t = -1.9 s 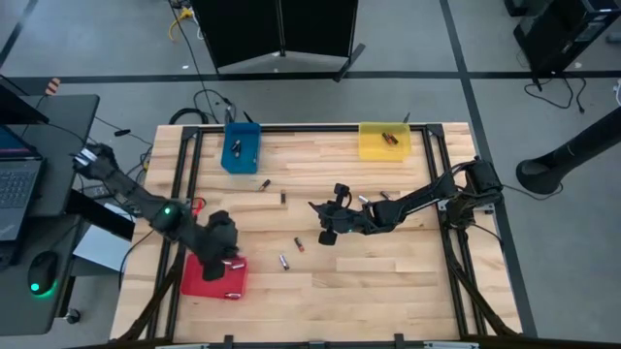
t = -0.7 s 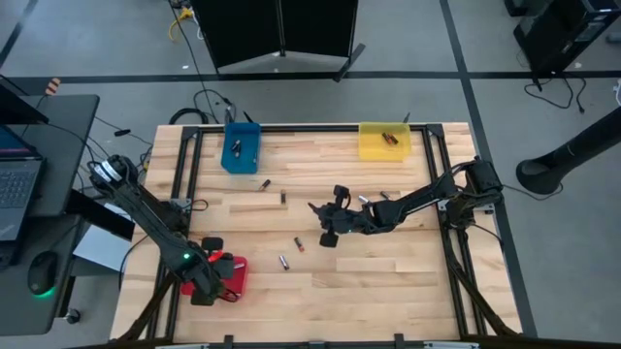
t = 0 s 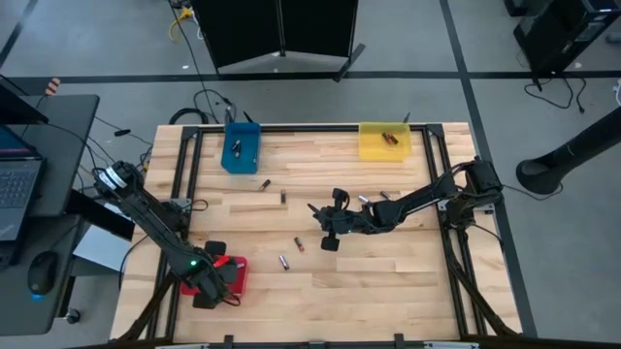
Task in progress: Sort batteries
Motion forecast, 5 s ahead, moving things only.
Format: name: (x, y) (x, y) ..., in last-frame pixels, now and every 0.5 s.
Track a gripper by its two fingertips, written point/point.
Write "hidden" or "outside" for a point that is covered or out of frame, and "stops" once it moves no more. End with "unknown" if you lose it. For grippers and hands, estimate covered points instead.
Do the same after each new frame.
robot's left gripper: (219, 275)/(218, 281) (213, 264)/(212, 272) (241, 229)/(242, 229) (262, 188)/(264, 192) (260, 181)/(266, 189) (263, 183)/(268, 189) (268, 187)/(270, 188) (274, 180)/(276, 182) (251, 155)/(253, 156) (247, 148)/(248, 149) (246, 152)/(249, 154)

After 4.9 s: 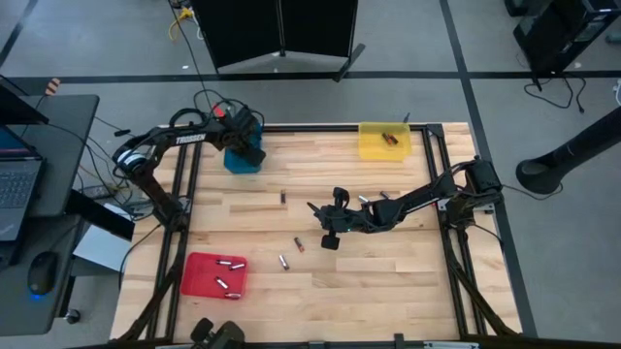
robot's left gripper: (246, 152)/(249, 153) (244, 152)/(248, 155) (242, 141)/(247, 145) (257, 134)/(257, 135) (275, 162)/(276, 163) (270, 174)/(271, 175) stops
robot's right gripper: (315, 215)/(315, 215) (314, 215)/(314, 214) (311, 214)/(312, 213) (312, 214)/(312, 213) (312, 227)/(312, 227) (303, 240)/(305, 233) (295, 244)/(298, 236) (296, 244)/(300, 236) (301, 236)/(302, 233) (332, 170)/(335, 168) (368, 135)/(371, 133)

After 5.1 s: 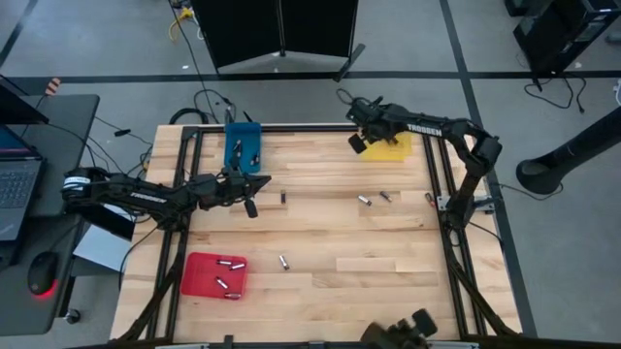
black battery: (385, 196) (385, 196) (385, 196) (385, 196) (385, 196) hidden hidden hidden (336, 195) (336, 201) (336, 204)
robot's left gripper: (271, 177)/(272, 178) (271, 177)/(272, 178) (271, 177)/(272, 178) (271, 177)/(272, 178) (271, 177)/(272, 178) (271, 177)/(272, 178) (271, 177)/(272, 178) (272, 177)/(272, 177) (294, 189)/(294, 191) (327, 193)/(327, 205) (339, 200)/(337, 211)
robot's right gripper: (371, 134)/(374, 132) (378, 138)/(381, 137) (377, 142)/(382, 140) (375, 134)/(383, 129) (366, 164)/(366, 164) (385, 196)/(389, 190) (388, 204)/(393, 198) (380, 195)/(382, 193) (338, 195)/(339, 192) (334, 204)/(335, 201) (334, 208)/(335, 205)

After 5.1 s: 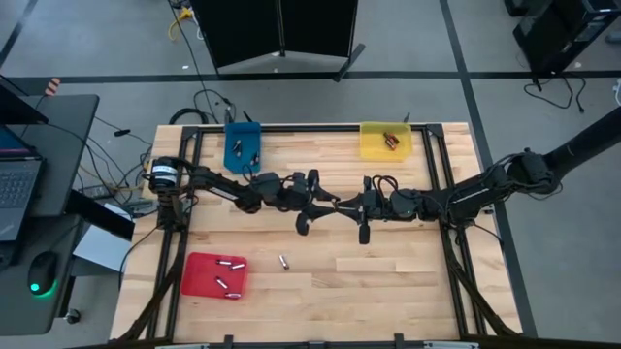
black battery: (336, 205) (337, 203) (316, 186) hidden hidden hidden hidden hidden hidden hidden hidden
robot's left gripper: (340, 200)/(338, 210) (340, 200)/(339, 204) (323, 186)/(323, 190) (258, 140)/(260, 143) (253, 141)/(254, 143) (255, 154)/(257, 156) (254, 156)/(256, 160) (258, 152)/(261, 158) (260, 149)/(264, 155) (274, 163)/(274, 163) (269, 163)/(269, 163)

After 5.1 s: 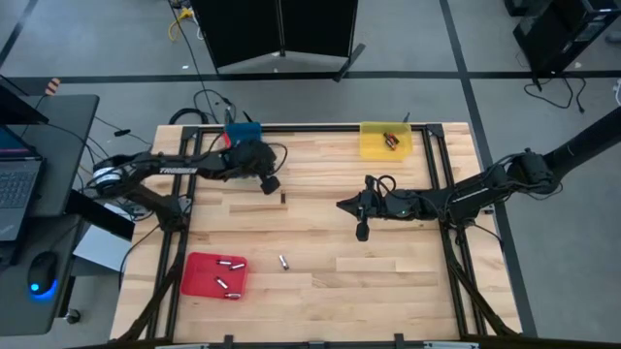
robot's left gripper: (274, 165)/(274, 165) (287, 176)/(288, 177) (291, 190)/(291, 190) (294, 193)/(294, 194) (291, 238)/(291, 239) (281, 258)/(278, 263) (286, 256)/(281, 264) (286, 255)/(281, 262) (289, 250)/(287, 253) (274, 252)/(272, 254) (222, 266)/(221, 269)
robot's right gripper: (336, 205)/(337, 203) (337, 205)/(337, 204) (339, 205)/(340, 202) (356, 207)/(361, 197) (344, 216)/(347, 206) stops

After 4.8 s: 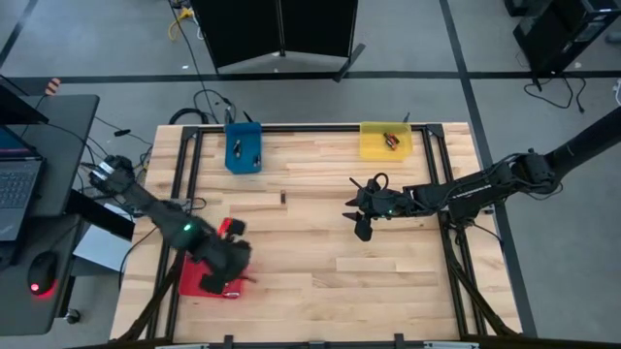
robot's left gripper: (239, 257)/(238, 260) (216, 274)/(215, 277) (219, 268)/(219, 271) (220, 270)/(219, 278) (231, 267)/(231, 271) (279, 245)/(279, 245) (291, 225)/(291, 225) (296, 224)/(296, 224) stops
robot's right gripper: (343, 215)/(345, 205) (343, 215)/(345, 205) (343, 215)/(345, 205) (343, 215)/(345, 205) (343, 215)/(345, 205) (343, 207)/(344, 206) (336, 217)/(336, 217) (388, 199)/(388, 198) (419, 192)/(420, 191) (421, 191)/(426, 187) (425, 198)/(430, 193)

